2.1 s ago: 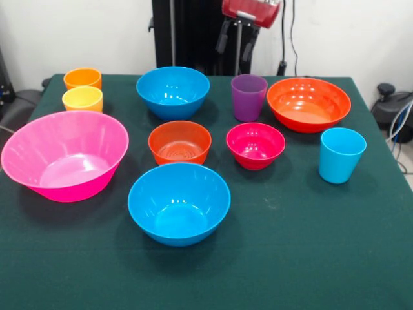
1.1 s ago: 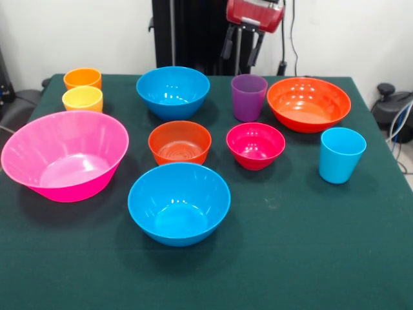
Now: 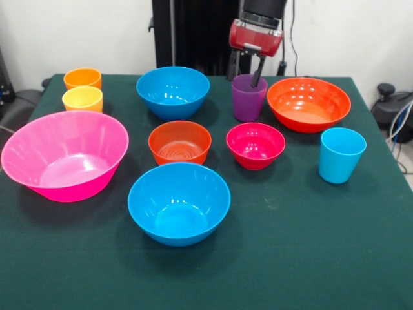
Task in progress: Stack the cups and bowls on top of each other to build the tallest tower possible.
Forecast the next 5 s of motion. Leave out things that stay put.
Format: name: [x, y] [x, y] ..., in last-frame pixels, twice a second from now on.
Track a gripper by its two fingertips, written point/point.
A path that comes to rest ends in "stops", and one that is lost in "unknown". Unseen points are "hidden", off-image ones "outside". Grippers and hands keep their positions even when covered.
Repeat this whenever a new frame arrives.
purple cup: [248, 98] [244, 97] [244, 98] [246, 98] [253, 95] [261, 95] [264, 92] [267, 92] [275, 95] [282, 99] [292, 105]
wide orange bowl: [308, 105] [308, 105] [308, 105] [309, 105] [314, 105] [324, 106] [325, 106] [327, 106] [334, 106] [340, 107] [349, 108]
gripper: [252, 86]/[234, 80] [244, 93]/[226, 88] [240, 110]/[222, 105] [243, 112]/[225, 107] [248, 106]/[231, 100] [244, 90]/[243, 90] [249, 84]/[248, 83] [249, 83]/[249, 83] [263, 81]/[260, 80] [291, 83]/[274, 78] [298, 98]/[280, 93]

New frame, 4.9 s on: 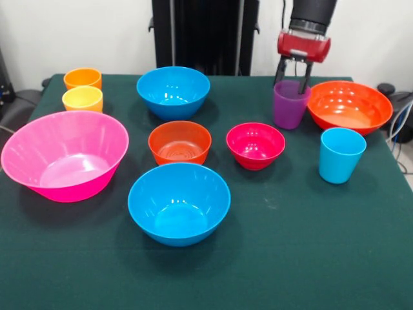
purple cup: [291, 105] [294, 108] [298, 110] [301, 105] [292, 72] [268, 53] [247, 72] [247, 92] [248, 97] [246, 88] [243, 79]
gripper: [299, 94]/[281, 89] [297, 111]/[279, 106] [282, 112]/[282, 112] [284, 108]/[284, 108] [274, 74]/[274, 74] [249, 52]/[249, 52] [226, 80]/[226, 80] [227, 104]/[227, 104] [235, 106]/[235, 106] [230, 98]/[230, 98] [225, 88]/[225, 88]

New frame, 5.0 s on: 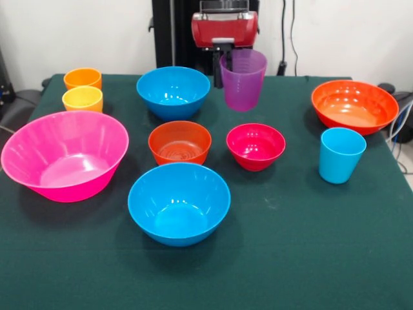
purple cup: [243, 79] [234, 85] [214, 93] [170, 89] [176, 92] [207, 101] [220, 102] [200, 100] [183, 91] [194, 92] [216, 105]
gripper: [225, 88]/[225, 88] [217, 93]/[217, 93] [201, 101]/[201, 101] [157, 96]/[157, 96] [159, 99]/[159, 99] [199, 110]/[199, 110] [209, 112]/[209, 112] [186, 109]/[186, 109] [166, 97]/[166, 97] [179, 99]/[179, 99] [204, 114]/[204, 114]

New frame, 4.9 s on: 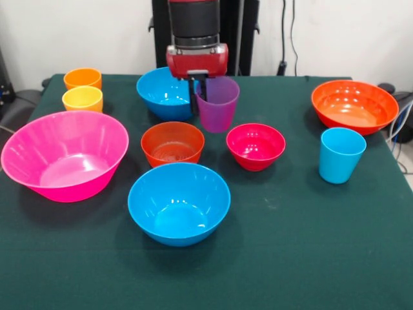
purple cup: [217, 104] [212, 108] [197, 108] [197, 109] [197, 118] [194, 124] [175, 123] [166, 121] [187, 132] [189, 137] [190, 139]
small orange bowl: [173, 146] [173, 146] [173, 146] [173, 146] [173, 146] [177, 144] [173, 147] [173, 147] [176, 147] [179, 146] [181, 146]
gripper: [200, 112]/[200, 112] [198, 117]/[198, 117] [181, 117]/[181, 117] [182, 117]/[182, 117] [183, 125]/[183, 125] [180, 131]/[180, 131] [163, 130]/[163, 130] [153, 128]/[153, 128] [173, 140]/[173, 140] [177, 148]/[177, 148] [175, 149]/[175, 149]

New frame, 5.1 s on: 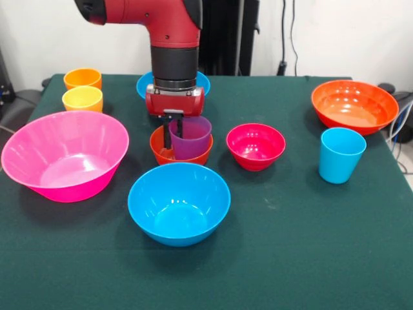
purple cup: [190, 139] [184, 137] [183, 138] [179, 138] [177, 138] [180, 138] stops
small orange bowl: [181, 146] [177, 148] [176, 148] stops
gripper: [175, 149]/[175, 149] [180, 153]/[160, 151] [180, 153]/[159, 151] [177, 152]/[157, 149] [170, 124]/[148, 119] [163, 85]/[139, 79] [171, 71]/[146, 64] [177, 76]/[153, 69] [195, 89]/[172, 84] [200, 87]/[177, 82] [193, 82]/[170, 77]

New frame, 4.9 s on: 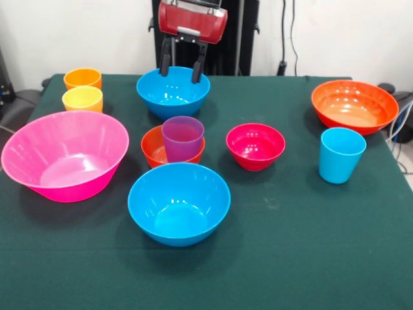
gripper: [193, 82]/[170, 77] [209, 78]/[185, 73] [242, 80]/[220, 76] [241, 88]/[219, 85] [245, 100]/[225, 98] [253, 102]/[232, 100] [264, 104]/[243, 102] [264, 121]/[242, 118] [251, 144]/[229, 140] [235, 152]/[214, 147] [237, 157]/[216, 152]

